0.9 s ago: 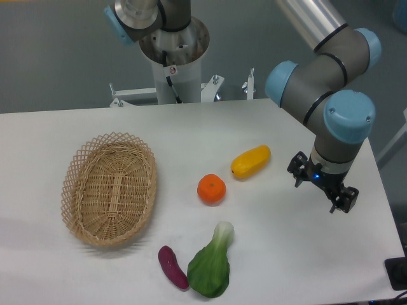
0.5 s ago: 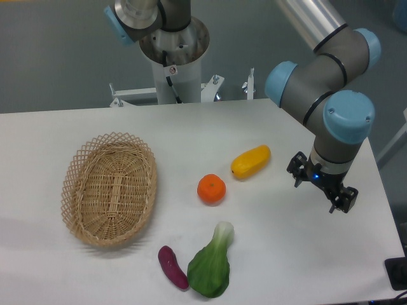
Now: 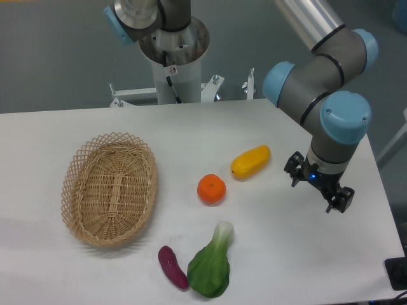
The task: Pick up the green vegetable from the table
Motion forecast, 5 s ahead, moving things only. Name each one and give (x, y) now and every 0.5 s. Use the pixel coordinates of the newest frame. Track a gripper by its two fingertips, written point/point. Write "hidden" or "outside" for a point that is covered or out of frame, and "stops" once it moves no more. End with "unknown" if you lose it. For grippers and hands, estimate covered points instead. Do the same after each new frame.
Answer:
green bok choy: (211, 263) (211, 263) (211, 263) (211, 263) (211, 263) (211, 263) (212, 263) (221, 259) (243, 247) (271, 235) (288, 227)
gripper: (328, 208)/(296, 185) (310, 210)/(279, 188) (284, 218)/(253, 198) (261, 229)/(230, 212) (243, 237)/(213, 219) (236, 241)/(214, 228) (232, 239)/(219, 231) (233, 234)/(225, 230) (256, 219)/(247, 215) (286, 209)/(277, 204) (310, 199)/(301, 194)

